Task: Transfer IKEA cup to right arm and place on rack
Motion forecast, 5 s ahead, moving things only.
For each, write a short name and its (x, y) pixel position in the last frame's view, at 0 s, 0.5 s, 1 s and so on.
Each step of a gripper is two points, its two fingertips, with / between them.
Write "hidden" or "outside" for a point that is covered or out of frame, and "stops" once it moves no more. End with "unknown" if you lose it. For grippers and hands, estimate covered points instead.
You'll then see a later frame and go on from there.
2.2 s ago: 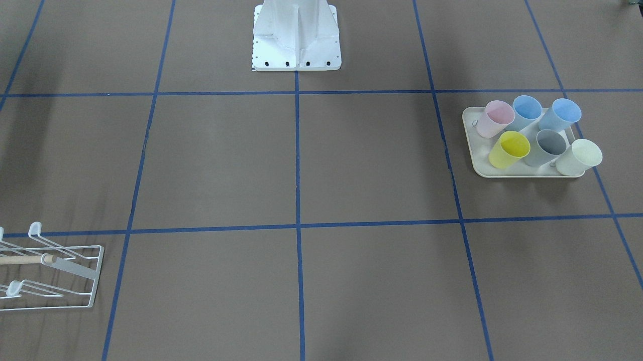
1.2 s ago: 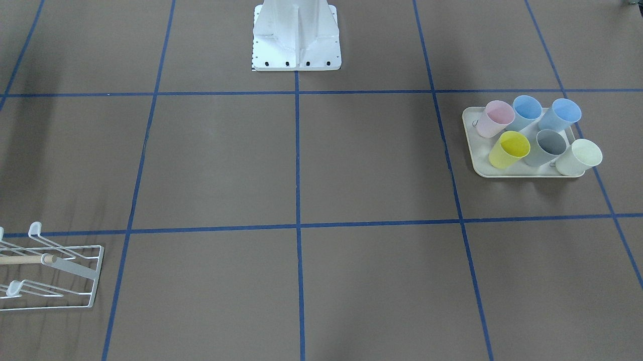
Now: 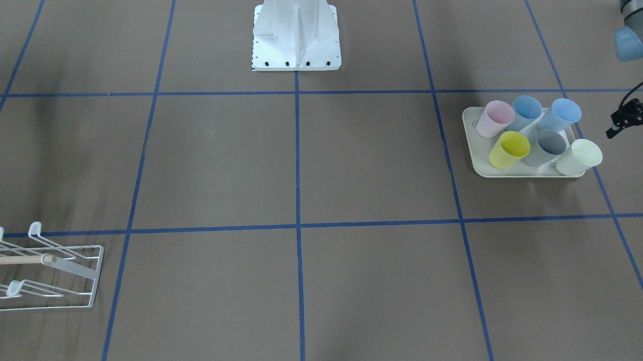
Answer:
white cup: (580, 157) (580, 157) (580, 157) (580, 157) (579, 157) (578, 157) (577, 156) (577, 156) (582, 159) (590, 165) (599, 172)
robot's left gripper: outside/(611, 136) (632, 146)/(599, 142) (629, 152)/(597, 148) (625, 156)/(594, 152) (612, 157)/(592, 155) (601, 157)/(589, 155) (595, 156)/(594, 156) (594, 156)/(593, 156) (596, 156)/(595, 156) (612, 161)/(611, 161) (619, 170)/(618, 170)
robot's right gripper: outside outside outside outside outside outside outside outside outside outside (5, 129)/outside

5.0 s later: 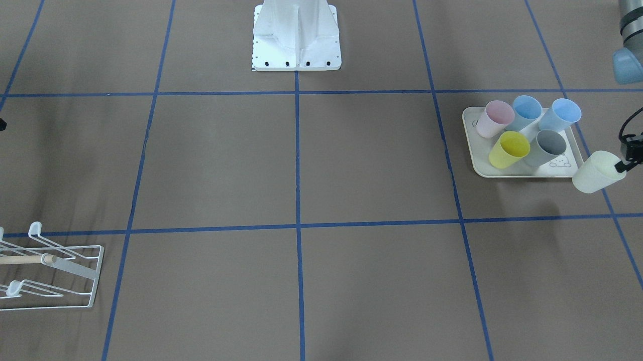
white cup: (599, 171) (598, 176) (592, 174) (586, 173) (580, 177) (573, 182) (562, 178) (548, 170) (514, 159) (475, 147) (437, 135)
robot's left gripper: (619, 170)/(618, 170) (618, 174)/(617, 174) (612, 171)/(611, 171) (607, 171)/(606, 170) (605, 176)/(604, 176) (595, 176)/(594, 176) (580, 176)/(580, 177) (566, 163)/(566, 163) (557, 154)/(556, 154) (520, 148)/(520, 148) (457, 127)/(456, 127)
robot's right gripper: (4, 129)/outside (16, 139)/outside (28, 141)/outside (59, 139)/(10, 172) (118, 138)/(76, 173) (160, 144)/(119, 178) (197, 136)/(159, 170) (232, 126)/(198, 158) (265, 116)/(233, 146) (310, 94)/(282, 122) (338, 82)/(313, 112)

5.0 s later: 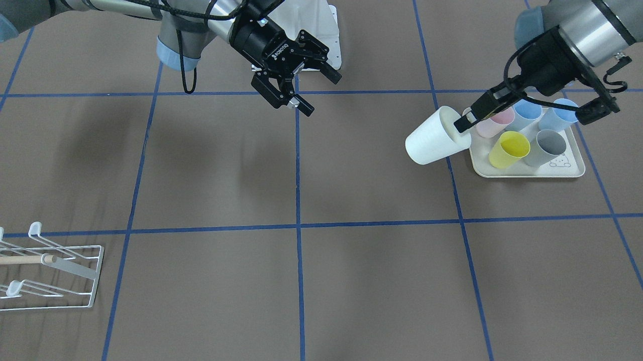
white cup: (438, 136) (415, 115) (392, 94) (374, 82) (360, 80) (355, 81) (352, 81) (349, 86) (345, 99) (341, 111) (310, 142)
robot's left gripper: (460, 129)/(459, 129) (428, 91)/(427, 92) (409, 80)/(409, 80) (396, 79)/(395, 79) (383, 77)/(382, 77) (377, 79)/(376, 79) (375, 79)/(374, 79) (373, 77)/(371, 78) (390, 73)/(363, 72) (410, 75)/(381, 73) (464, 117)/(438, 113)
robot's right gripper: (337, 82)/(312, 111) (341, 85)/(315, 116) (343, 81)/(318, 112) (347, 77)/(324, 106) (351, 74)/(328, 102) (351, 74)/(328, 101) (350, 79)/(329, 103) (349, 85)/(331, 104) (346, 89)/(329, 107) (337, 113)/(320, 130) (308, 148)/(288, 164)

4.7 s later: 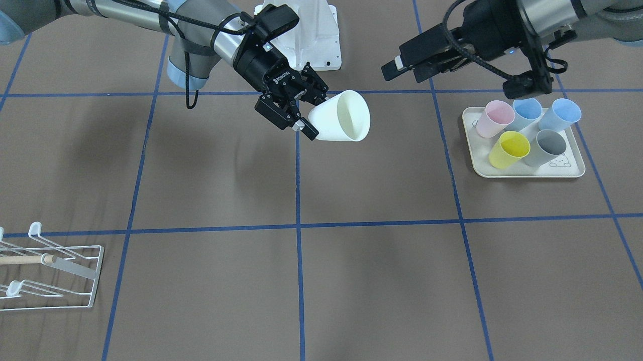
white cup: (340, 116) (291, 158) (219, 189) (144, 220) (74, 248) (37, 267) (17, 280) (16, 287) (14, 294) (16, 298) (21, 300)
robot's left gripper: (428, 87)/(400, 83) (486, 136)/(460, 133) (553, 169)/(519, 165) (605, 166)/(567, 160) (620, 160)/(582, 153) (633, 151)/(596, 142) (630, 146)/(595, 137) stops
robot's right gripper: (329, 129)/(311, 145) (289, 154)/(266, 169) (227, 179)/(199, 192) (153, 210)/(123, 222) (60, 232)/(35, 245) outside outside outside outside outside outside/(8, 309)

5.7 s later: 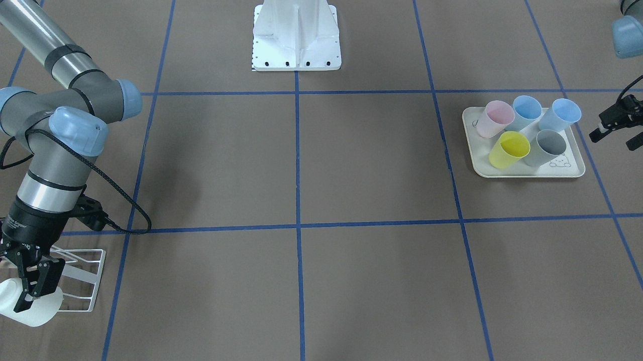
grey cup: (545, 148) (545, 148) (545, 148) (545, 148) (545, 148) (545, 148) (545, 148) (554, 148) (564, 147) (574, 146) (576, 137)
robot's left gripper: (627, 147)/(593, 139) (628, 147)/(593, 139) outside/(607, 141) outside/(619, 137) (612, 142)/(575, 136) (592, 145)/(558, 143) (586, 147)/(556, 145) (558, 146)/(552, 146) (549, 141)/(548, 141) (584, 145)/(583, 145) (613, 141)/(611, 141)
robot's right gripper: outside/(21, 308) outside/(18, 307) (46, 253)/(36, 281) (127, 221)/(82, 247) (184, 191)/(137, 212) (195, 181)/(151, 202) (198, 179)/(153, 200) (199, 180)/(154, 200) (200, 179)/(155, 199) (205, 177)/(160, 198) (227, 169)/(184, 192)

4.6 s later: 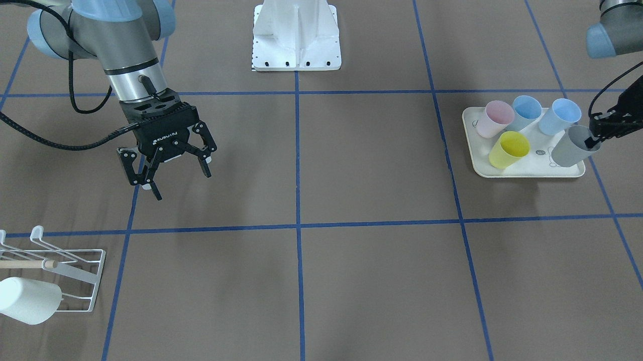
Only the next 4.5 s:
grey cup: (575, 146) (576, 136) (561, 123) (511, 105) (464, 88) (429, 78) (410, 71) (398, 66) (385, 61) (379, 63)
robot's left gripper: (589, 146)/(588, 146) (612, 139)/(611, 139) (582, 123)/(581, 123) (537, 105)/(537, 106) (477, 86)/(476, 86) (443, 76)/(442, 76) (426, 67)/(425, 67) (410, 61)/(409, 61) (402, 61)/(401, 61) (396, 63)/(395, 63)
robot's right gripper: (206, 177)/(162, 197) (230, 168)/(188, 191) (271, 150)/(231, 177) (311, 124)/(275, 151) (343, 96)/(313, 124) (356, 81)/(328, 106) (365, 74)/(338, 98) (368, 71)/(340, 95) stops

